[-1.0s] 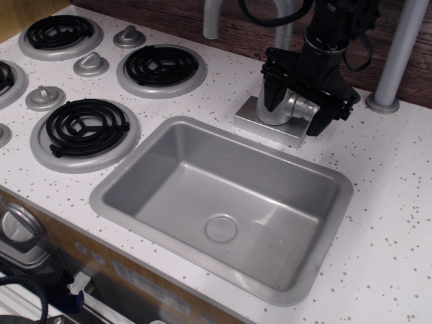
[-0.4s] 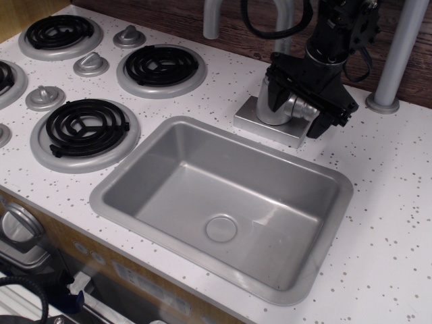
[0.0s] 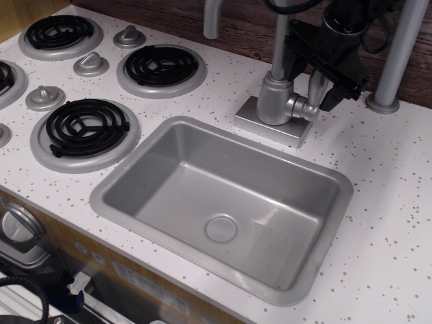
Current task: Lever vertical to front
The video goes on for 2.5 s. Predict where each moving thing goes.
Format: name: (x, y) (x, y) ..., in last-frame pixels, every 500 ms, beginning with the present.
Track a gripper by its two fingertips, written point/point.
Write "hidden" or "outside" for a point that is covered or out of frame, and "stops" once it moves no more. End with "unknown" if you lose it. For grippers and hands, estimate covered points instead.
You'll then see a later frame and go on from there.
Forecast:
silver faucet lever: (315, 90) (315, 91) (314, 95) (309, 105) (305, 115) (302, 124)
black robot gripper: (288, 80)/(324, 110) (294, 83)/(319, 104) (294, 92)/(314, 107) (286, 109)/(309, 124) (277, 126)/(303, 141) (270, 140)/(299, 155)

